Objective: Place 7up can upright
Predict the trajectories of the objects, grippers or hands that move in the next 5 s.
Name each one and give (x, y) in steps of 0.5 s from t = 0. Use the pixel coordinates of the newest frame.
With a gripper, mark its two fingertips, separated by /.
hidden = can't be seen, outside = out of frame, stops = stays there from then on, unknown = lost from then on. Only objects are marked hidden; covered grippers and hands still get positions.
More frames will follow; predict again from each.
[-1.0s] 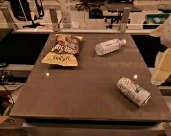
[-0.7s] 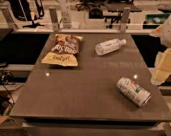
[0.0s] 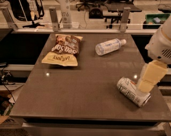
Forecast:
silver 7up can: (134, 92) (134, 92) (134, 92) (134, 92) (134, 92) (134, 91) (135, 90) (135, 88) (133, 81) (128, 71) (123, 64)
robot gripper with yellow fingers: (140, 94)/(146, 48) (129, 99)/(144, 59) (122, 101)/(140, 67) (118, 99)/(138, 73) (115, 99)/(136, 76) (115, 98)/(135, 78) (119, 94)/(135, 78) (122, 91)/(134, 78) (119, 83)/(131, 72) (116, 74)/(126, 62) (113, 66)/(121, 54)

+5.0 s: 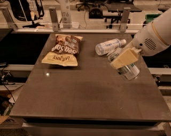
silver 7up can: (123, 64) (120, 59) (120, 56) (120, 57) (120, 59) (119, 64) (119, 68) (119, 71) (118, 74) (117, 75) (117, 75)
robot gripper with yellow fingers: (113, 66)/(121, 54) (110, 60)/(118, 49) (111, 58)/(118, 46) (113, 58)/(119, 47) (114, 62)/(120, 51) (114, 67)/(120, 55) (114, 71)/(121, 59) (114, 75)/(120, 63) (113, 78)/(119, 65) (113, 79)/(119, 67) (113, 79)/(119, 67)

